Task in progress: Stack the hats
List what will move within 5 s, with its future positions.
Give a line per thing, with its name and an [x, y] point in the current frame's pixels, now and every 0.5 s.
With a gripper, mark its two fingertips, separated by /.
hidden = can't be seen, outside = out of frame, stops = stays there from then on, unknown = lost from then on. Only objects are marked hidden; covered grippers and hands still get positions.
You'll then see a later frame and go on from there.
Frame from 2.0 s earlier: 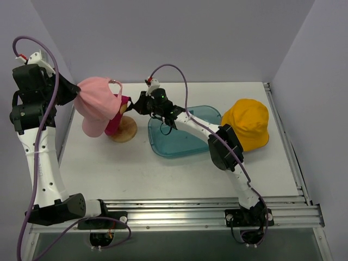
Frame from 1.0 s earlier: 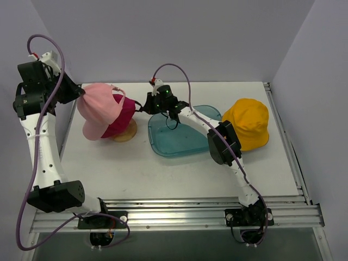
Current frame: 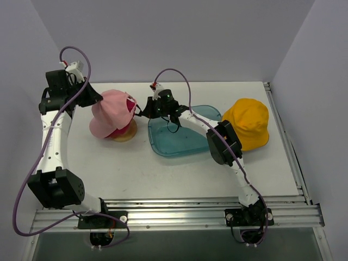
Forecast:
robot's left gripper: [101, 97]/[101, 97] [104, 100]/[107, 100] [100, 106]/[108, 104] [100, 105]/[108, 102] [110, 95]/[118, 94] [106, 98]/[115, 96] [104, 101]/[114, 99] [105, 100]/[114, 97] [99, 97]/[109, 93] [97, 105]/[107, 101] [101, 104]/[110, 99]
robot's right gripper: [142, 114]/[143, 114] [141, 110]/[142, 109] [141, 110]/[144, 110] [139, 100]/[145, 99] [133, 98]/[140, 97] [135, 104]/[139, 103] [137, 104]/[141, 103] [141, 109]/[145, 108] [141, 102]/[148, 101] [133, 98]/[141, 97] [133, 106]/[140, 105]

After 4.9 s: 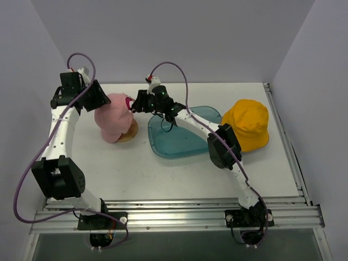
light pink cap: [114, 117] [115, 113] [116, 111] [117, 110] stops
robot's left gripper: [101, 104]/[110, 100] [103, 99]/[111, 95] [104, 97]/[112, 94] [105, 96]/[114, 93] [102, 99]/[112, 94] [90, 102]/[106, 94] [95, 106]/[112, 98] [102, 107]/[118, 101] [105, 107]/[121, 101] stops
robot's right gripper: [133, 105]/[140, 104] [135, 107]/[139, 106] [134, 107]/[139, 107] [135, 107]/[139, 107] [134, 108]/[138, 107] [138, 111]/[142, 110] [137, 112]/[143, 111] [138, 110]/[145, 109] [139, 109]/[145, 108] [138, 107]/[145, 106] [137, 105]/[144, 103]

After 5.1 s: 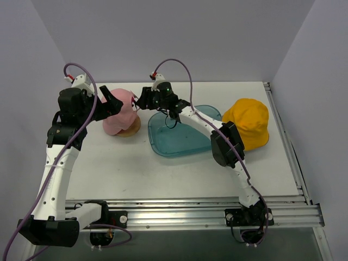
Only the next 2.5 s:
robot's left gripper: [105, 108]/[122, 102] [109, 106]/[125, 102] [136, 109]/[153, 110] [150, 119]/[165, 123] [156, 126]/[171, 133] [154, 125]/[169, 132]
robot's right gripper: [137, 103]/[144, 102] [140, 100]/[148, 99] [154, 98]/[173, 96] [180, 113]/[202, 112] [186, 121]/[207, 121] [186, 119]/[207, 119]

